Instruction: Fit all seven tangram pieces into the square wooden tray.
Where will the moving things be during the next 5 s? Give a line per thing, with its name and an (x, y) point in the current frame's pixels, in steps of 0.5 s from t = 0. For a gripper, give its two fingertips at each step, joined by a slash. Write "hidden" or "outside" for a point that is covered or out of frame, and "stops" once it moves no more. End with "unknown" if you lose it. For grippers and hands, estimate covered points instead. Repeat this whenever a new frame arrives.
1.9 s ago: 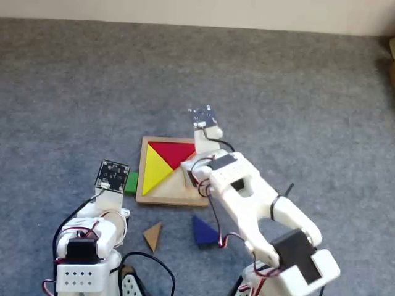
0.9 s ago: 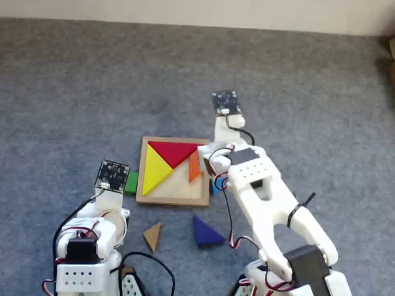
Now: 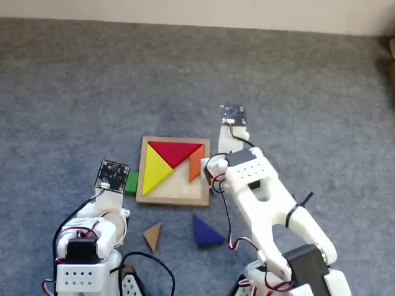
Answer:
light blue triangle: (219, 185) (221, 185) (225, 184) (228, 182) (230, 182) (231, 182) (231, 181) (232, 182) (232, 183) (232, 186) (235, 192)
right gripper: (215, 186)/(224, 185) (213, 181)/(222, 181) (216, 180)/(226, 181) (220, 178)/(229, 179) (221, 177)/(231, 178) (222, 177)/(231, 178) (223, 176)/(232, 178) (223, 178)/(232, 179) (222, 180)/(232, 181) (222, 181)/(232, 182) (227, 184)/(236, 184)

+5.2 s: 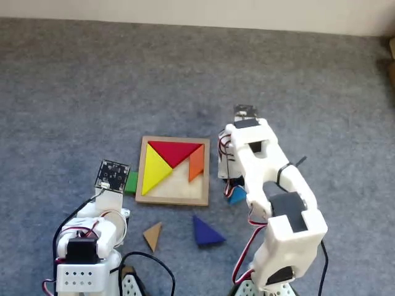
right gripper: (230, 186)/(239, 186) (229, 176)/(239, 176) (232, 186)/(241, 185) (234, 193)/(243, 192) (229, 193)/(238, 192) (226, 194)/(236, 192) (226, 194)/(236, 192) (226, 193)/(236, 192) (229, 191)/(238, 189) (234, 194)/(243, 193) (230, 197)/(239, 195)

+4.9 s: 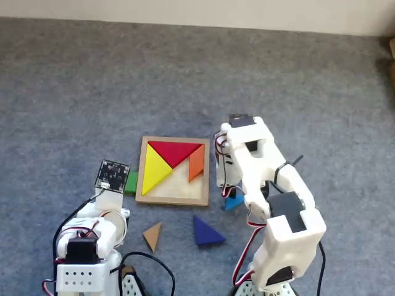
light blue triangle: (234, 200) (233, 204) (232, 204) hidden hidden hidden hidden hidden hidden (231, 192) hidden
right gripper: (230, 195)/(239, 194) (230, 202)/(239, 199) (231, 206)/(238, 199) (228, 206)/(235, 197) (223, 206)/(232, 195) (225, 207)/(235, 192) (226, 203)/(241, 192) (223, 200)/(240, 191) stops

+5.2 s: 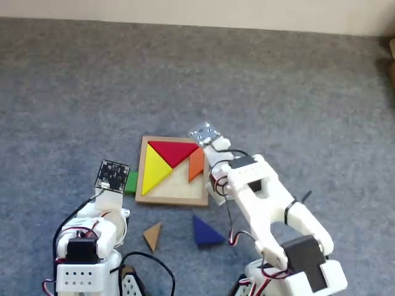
right gripper: (224, 203)/(236, 191) (226, 200)/(239, 190) (226, 197)/(241, 186) (225, 196)/(241, 187) (223, 200)/(240, 192) (226, 205)/(243, 198) (227, 205)/(241, 198) (226, 199)/(240, 193) (209, 183)/(223, 179) (190, 171)/(203, 167) (182, 171)/(196, 168)

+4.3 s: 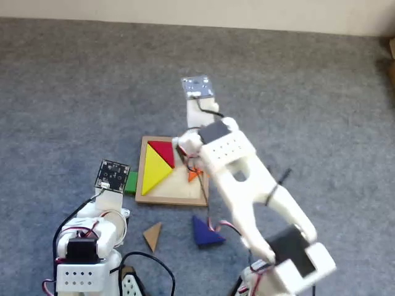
right gripper: (193, 170)/(206, 166) (185, 171)/(199, 167) (178, 172)/(192, 168) (172, 173)/(186, 169) (174, 174)/(187, 170) (175, 175)/(189, 172) (190, 170)/(205, 167) (218, 167)/(234, 166) (258, 190)/(272, 193) (260, 196)/(272, 199) (263, 202)/(272, 204)

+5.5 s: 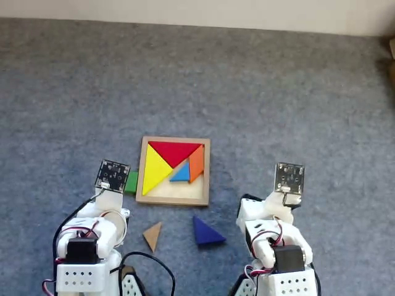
left gripper: (115, 199)/(109, 199) (107, 196)/(101, 196) (96, 193)/(90, 191) (98, 189)/(93, 184) (113, 192)/(110, 184) (123, 194)/(120, 180) (126, 197)/(123, 175) (127, 195)/(121, 173) (129, 195)/(120, 171) (130, 200)/(118, 172) (128, 200)/(117, 173)

